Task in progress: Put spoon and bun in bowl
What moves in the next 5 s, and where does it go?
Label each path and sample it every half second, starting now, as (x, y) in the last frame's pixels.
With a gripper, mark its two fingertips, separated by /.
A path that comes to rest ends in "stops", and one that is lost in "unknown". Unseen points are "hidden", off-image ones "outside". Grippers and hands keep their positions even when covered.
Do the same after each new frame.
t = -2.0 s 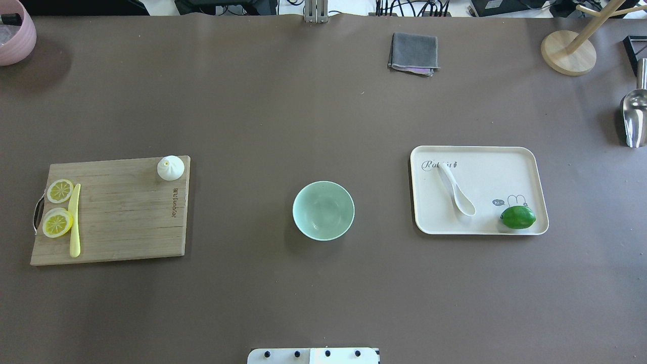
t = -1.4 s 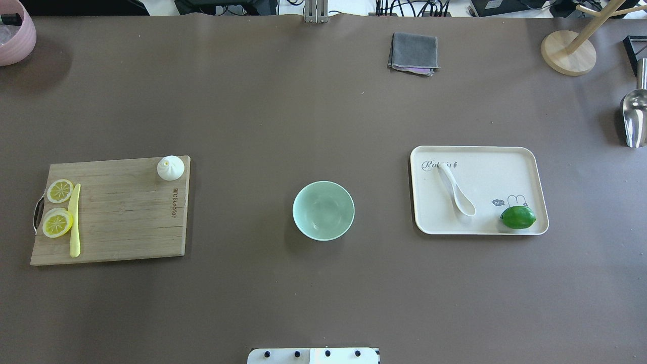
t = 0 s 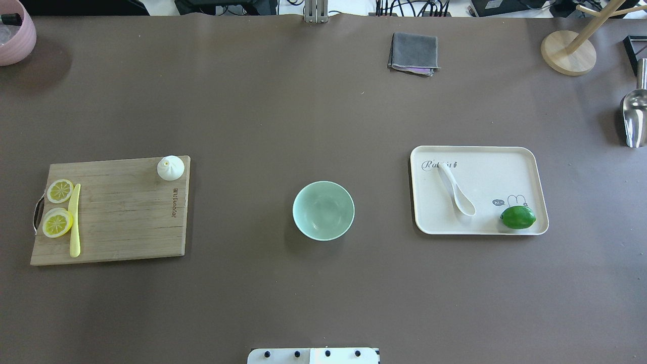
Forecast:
white ceramic spoon: (458, 191) (458, 191) (458, 191) (458, 191) (458, 191) (458, 191) (458, 191) (458, 191) (457, 190) (454, 187) (420, 166)
robot's left gripper: outside outside outside outside/(3, 122) (34, 108)/(65, 120) (45, 111)/(75, 123) (54, 112)/(84, 123) (57, 112)/(87, 123) (57, 111)/(87, 123) (60, 111)/(90, 123) (108, 136)/(139, 146)
robot's right gripper: outside outside (609, 126)/(645, 115) (546, 135)/(576, 121) (483, 158)/(513, 143) (448, 179)/(478, 165) (445, 184)/(473, 172) (444, 187)/(464, 179) (446, 189)/(457, 185) (440, 178)/(446, 176) (412, 160)/(419, 159)

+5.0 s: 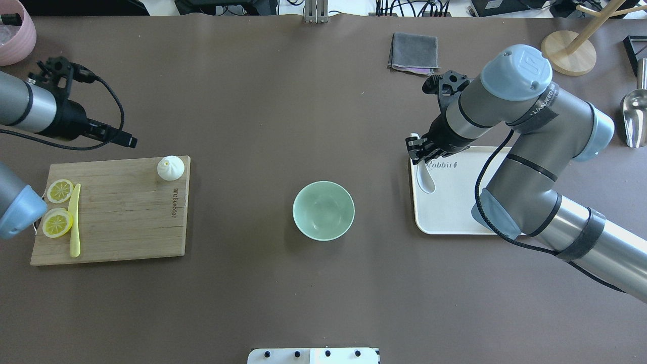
white ceramic spoon: (423, 166) (398, 166) (374, 174) (356, 184) (349, 192) (344, 197) (337, 199) (331, 202) stops
white steamed bun: (171, 168) (171, 168) (173, 168) (174, 163) (175, 151) (190, 146) (218, 153) (247, 159) (284, 179) (317, 210) (324, 220)
robot's left gripper: (102, 133)/(133, 143) (149, 165)/(180, 174) (164, 174)/(193, 183) (173, 174)/(180, 176) (171, 154)/(174, 155) (191, 140)/(195, 140) (206, 135)/(209, 134) (224, 142)/(227, 141) (287, 192)/(290, 192) (317, 225)/(321, 225) (312, 217)/(338, 216)
robot's right gripper: (415, 161)/(422, 160) (389, 158)/(396, 158) (362, 166)/(370, 167) (348, 175)/(356, 176) (343, 184)/(350, 185) (325, 198)/(333, 198) (321, 200)/(334, 200) (317, 180)/(355, 183) (374, 140)/(412, 143) (397, 127)/(434, 131) (401, 127)/(439, 131)

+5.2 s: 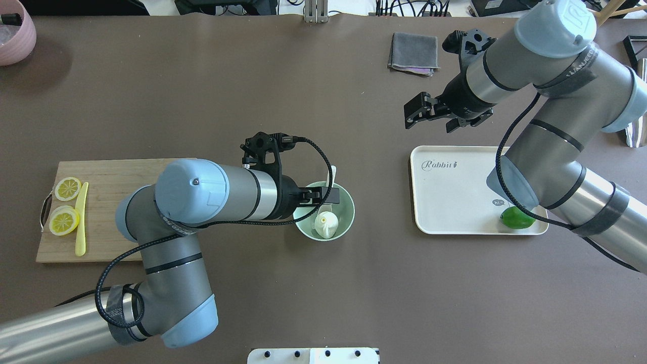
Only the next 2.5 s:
robot's left gripper: (297, 199)/(334, 197) (221, 157)/(260, 152) (65, 102)/(106, 105) outside outside outside
robot's right gripper: (410, 125)/(448, 128) (495, 127)/(530, 126) (602, 143)/(637, 135) outside outside outside

